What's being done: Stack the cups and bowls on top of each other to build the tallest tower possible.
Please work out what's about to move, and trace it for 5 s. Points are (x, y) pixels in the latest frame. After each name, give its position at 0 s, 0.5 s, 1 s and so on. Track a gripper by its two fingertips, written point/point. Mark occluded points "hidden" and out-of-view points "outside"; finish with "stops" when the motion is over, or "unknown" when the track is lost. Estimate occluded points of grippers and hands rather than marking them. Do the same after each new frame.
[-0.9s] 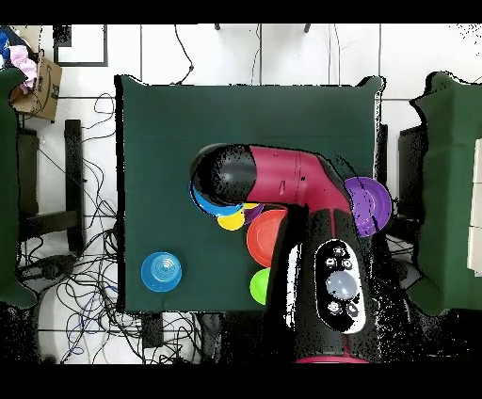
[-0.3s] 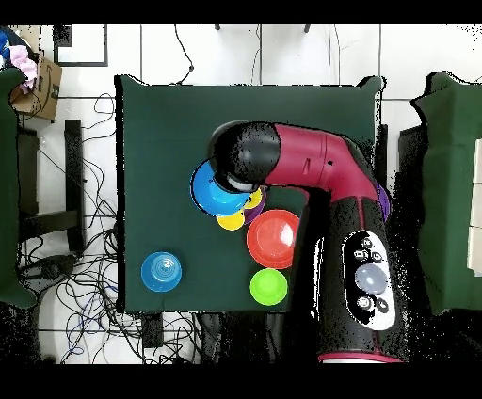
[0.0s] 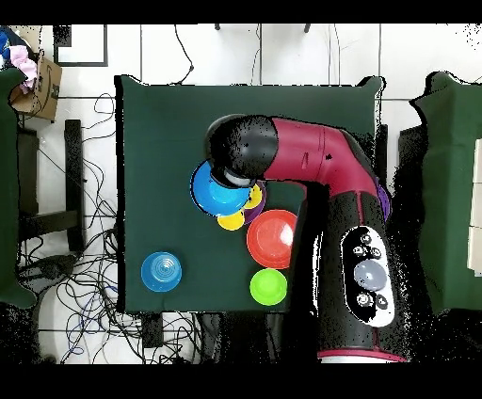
gripper: (240, 153)/(257, 160) (245, 152)/(261, 159) (278, 160)/(293, 168) (307, 174)/(321, 180) (320, 174)/(334, 180) (319, 183)/(334, 188) (312, 197)/(326, 202) (309, 204)/(324, 208) (311, 202)/(325, 207) (312, 198)/(326, 201) (311, 194)/(324, 198)

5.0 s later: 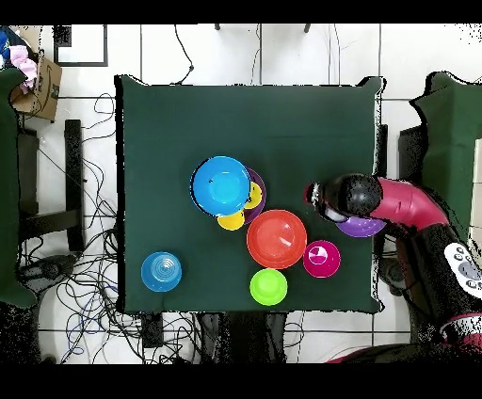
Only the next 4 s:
gripper: (311, 194)/(324, 198) (312, 189)/(326, 193) (322, 187)/(336, 190) (327, 185)/(342, 189) (324, 192)/(338, 195) (323, 201)/(337, 203) (325, 205)/(338, 207) (328, 203)/(342, 206) (331, 200)/(344, 202)

